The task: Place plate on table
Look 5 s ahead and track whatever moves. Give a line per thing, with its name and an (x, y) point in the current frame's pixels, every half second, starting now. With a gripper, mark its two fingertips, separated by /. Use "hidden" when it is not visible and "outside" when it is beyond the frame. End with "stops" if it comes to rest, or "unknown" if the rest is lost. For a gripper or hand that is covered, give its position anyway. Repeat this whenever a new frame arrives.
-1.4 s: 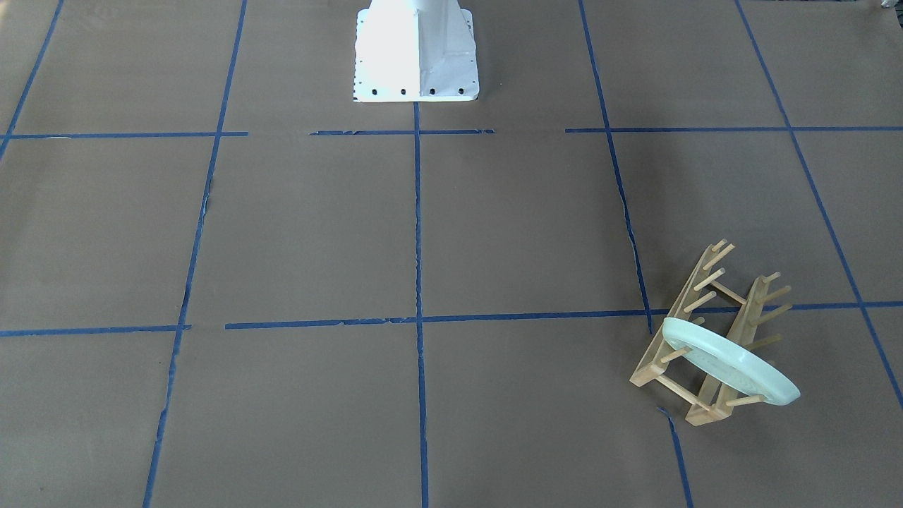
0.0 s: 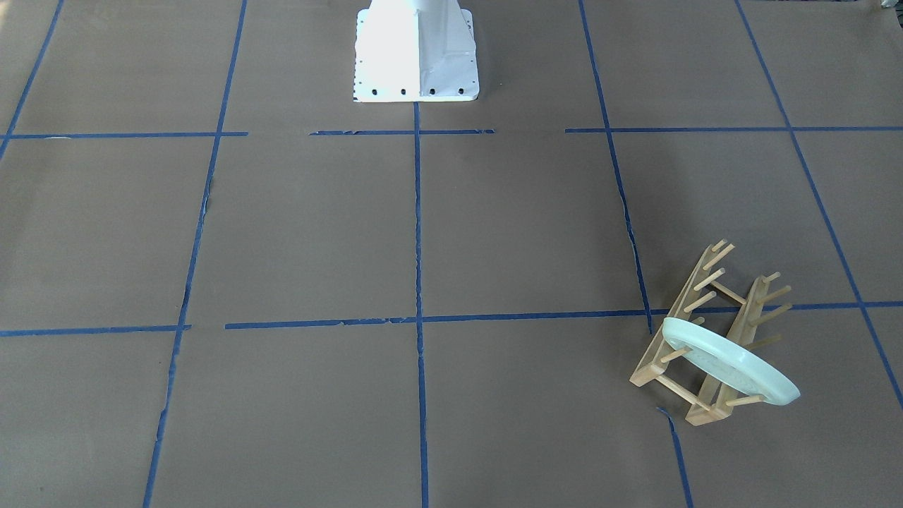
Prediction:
light blue plate: (731, 361) (731, 361) (731, 361) (731, 361) (731, 361) (734, 361) (738, 361) (685, 334) (631, 306) (584, 279) (554, 252)
robot's left gripper: outside outside (898, 300)/outside (811, 343)/(834, 373) (771, 353)/(786, 381) (764, 364)/(772, 379) (765, 370)/(765, 371) (768, 348)/(769, 349) (762, 311)/(763, 311) (574, 289)/(574, 290) (505, 256)/(504, 256)

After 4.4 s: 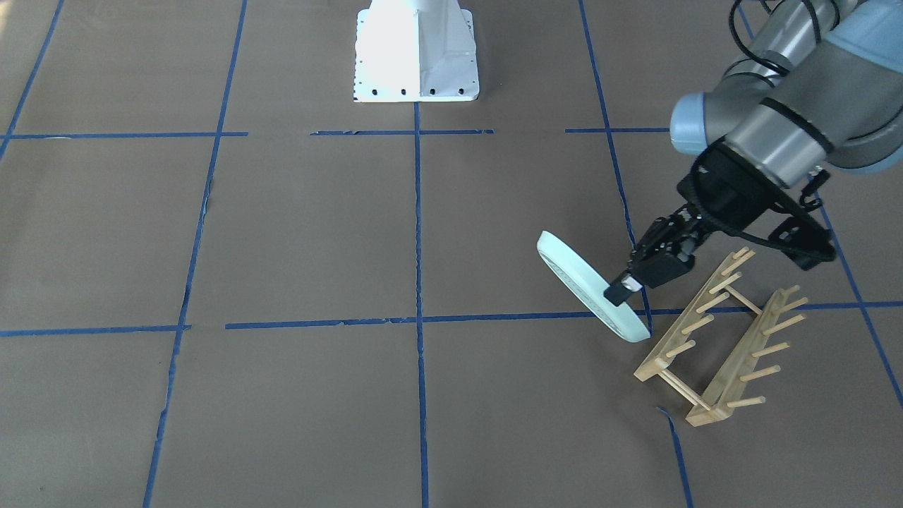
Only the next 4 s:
light blue plate: (593, 286) (562, 260) (543, 237) (542, 223) (542, 214) stops
robot's left gripper: (615, 297)/(615, 297) (517, 265)/(516, 266) (499, 232)/(497, 232) (498, 220)/(497, 221) (510, 220)/(482, 224) (650, 263)/(593, 258) outside/(863, 251) outside outside

